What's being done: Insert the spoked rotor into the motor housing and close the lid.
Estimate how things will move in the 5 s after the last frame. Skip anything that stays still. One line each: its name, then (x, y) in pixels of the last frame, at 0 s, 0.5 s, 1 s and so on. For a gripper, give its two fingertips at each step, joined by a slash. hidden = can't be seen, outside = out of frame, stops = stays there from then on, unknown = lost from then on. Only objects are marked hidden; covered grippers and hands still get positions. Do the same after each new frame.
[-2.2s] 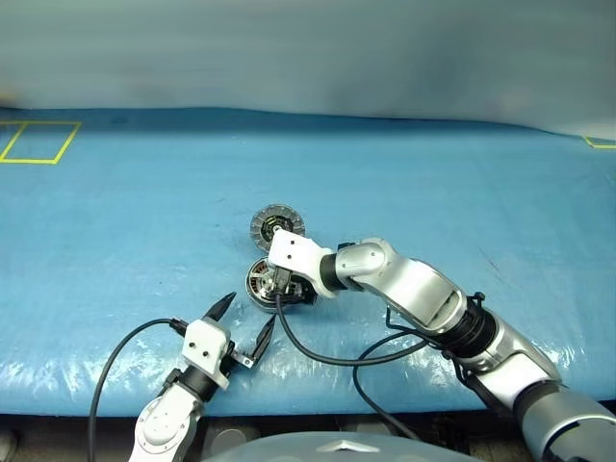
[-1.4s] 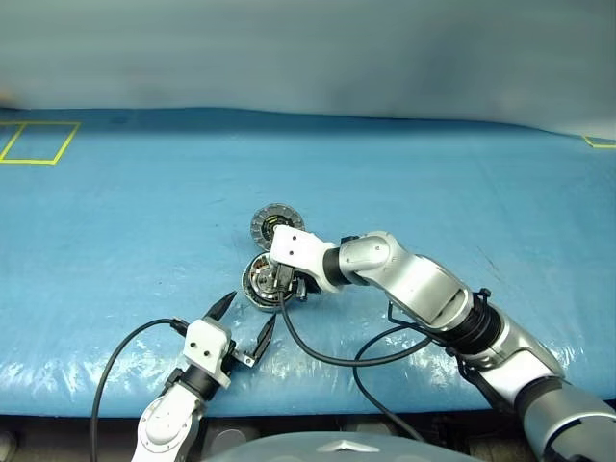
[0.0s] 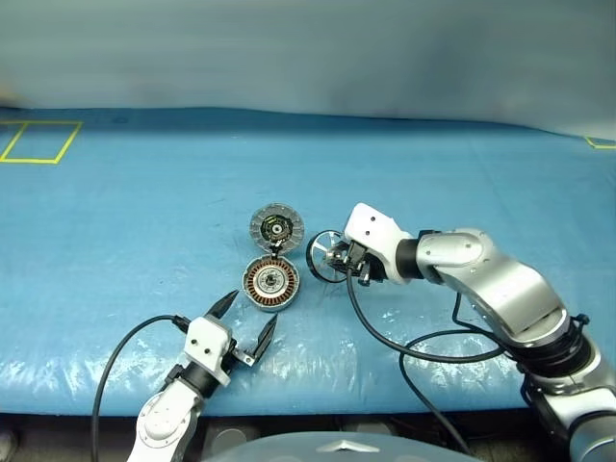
right gripper: (325, 259)/(330, 251) (310, 272)/(315, 264) (286, 279)/(291, 272) (262, 288)/(267, 281) (264, 288)/(269, 281) (268, 286)/(272, 279) (274, 290)/(279, 282) (279, 286)/(283, 279) (329, 267)/(346, 248) (329, 269)/(340, 255) (328, 271)/(334, 261)

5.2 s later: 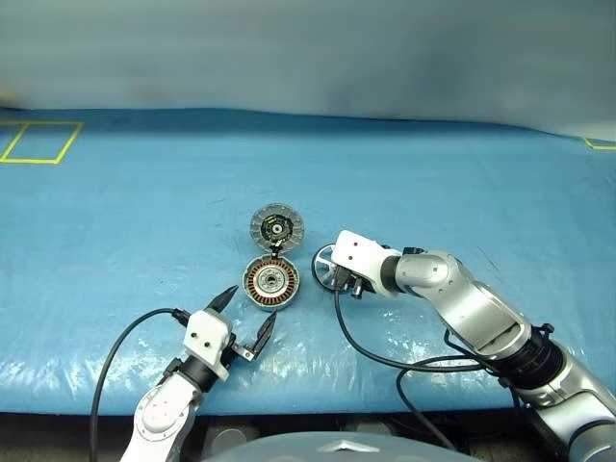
spoked metal rotor: (336, 267) (326, 262) (286, 270) (272, 278) (273, 278) (270, 280) stops
round gray motor lid: (277, 228) (277, 228) (277, 228) (277, 228) (280, 229) (279, 229) (278, 229) (277, 229) (277, 229) (275, 237) (268, 271)
right gripper: (328, 272)/(332, 264) (321, 267)/(325, 258) (286, 277)/(289, 269) (273, 285)/(276, 275) (275, 285)/(278, 275) (263, 289)/(269, 268) (255, 278)/(260, 272) (282, 265)/(286, 259) (320, 230)/(324, 224) (279, 220)/(282, 213) (256, 273)/(267, 262)

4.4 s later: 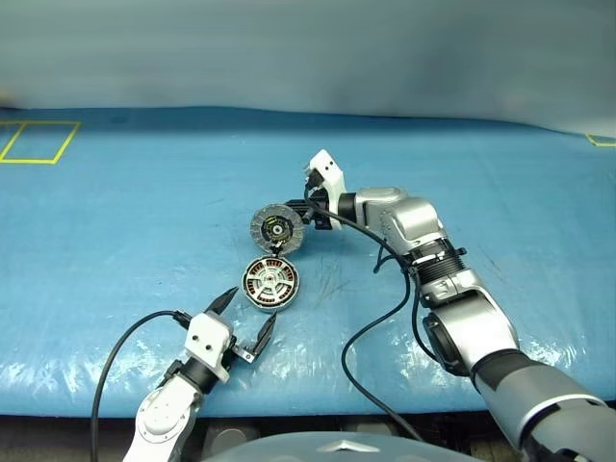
round gray motor lid: (277, 229) (268, 269) (269, 277) (269, 278) (268, 279) (265, 279) (270, 278) (273, 277) stops
left gripper: (239, 287)/(276, 312) (235, 288)/(273, 312) (236, 288)/(276, 312) (240, 285)/(277, 311) (238, 289)/(276, 315) (236, 291)/(275, 316) (235, 294)/(273, 319) (232, 297)/(270, 321) (228, 289)/(267, 314) (198, 263)/(222, 266) (241, 258)/(238, 268)
right gripper: (285, 208)/(286, 202) (256, 269)/(268, 258) (258, 289)/(264, 278) (247, 293)/(267, 261) (245, 289)/(269, 256) (244, 290)/(264, 259) (250, 286)/(269, 257) (253, 284)/(272, 255) (256, 289)/(274, 260) stops

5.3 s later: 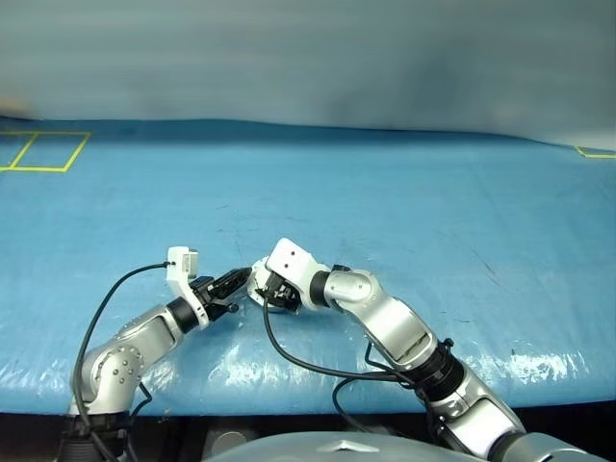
round motor housing: (276, 285) (278, 286) (278, 287) (278, 288) (277, 290) (274, 290) (276, 282) (251, 239) (232, 252) (211, 249) (191, 229)
round gray motor lid: (276, 281) (278, 282) (278, 282) (278, 284) (277, 285) (274, 286) (275, 277) (250, 232) (232, 246) (211, 246) (191, 224)
left gripper: (251, 268)/(247, 275) (256, 270)/(252, 278) (259, 271)/(255, 278) (260, 269)/(256, 277) (259, 271)/(255, 279) (256, 268)/(253, 276) (217, 239)/(216, 250) (216, 235)/(219, 257) (226, 227)/(229, 252) (207, 231)/(211, 253) (188, 212)/(193, 232)
right gripper: (256, 290)/(274, 261) (260, 292)/(281, 260) (274, 287)/(290, 270) (290, 274)/(297, 283) (283, 282)/(291, 292) (279, 286)/(287, 296) (285, 272)/(291, 287) (266, 229)/(270, 248) (244, 250)/(249, 268) (254, 253)/(265, 268) (272, 264)/(297, 258)

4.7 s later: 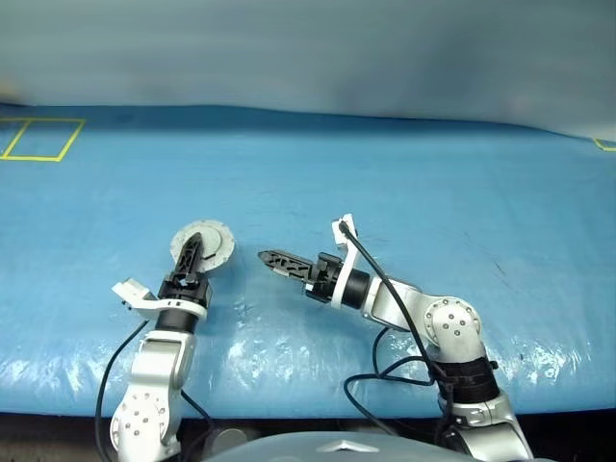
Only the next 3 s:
round motor housing: (202, 248) (189, 217) (204, 193) (225, 191) (222, 197) (225, 197) (228, 195)
round gray motor lid: (202, 245) (188, 212) (203, 188) (225, 186) (222, 192) (225, 192) (228, 191)
left gripper: (199, 232)/(204, 253) (187, 200)/(191, 220) (202, 176)/(204, 195) (227, 175)/(226, 194) (216, 199)/(220, 214) (191, 257)/(227, 261) (216, 249)/(255, 268)
right gripper: (258, 254)/(271, 269) (281, 267)/(311, 252) (299, 263)/(334, 242) (299, 264)/(333, 244) (292, 263)/(327, 242) (299, 259)/(334, 239) (318, 271)/(355, 252)

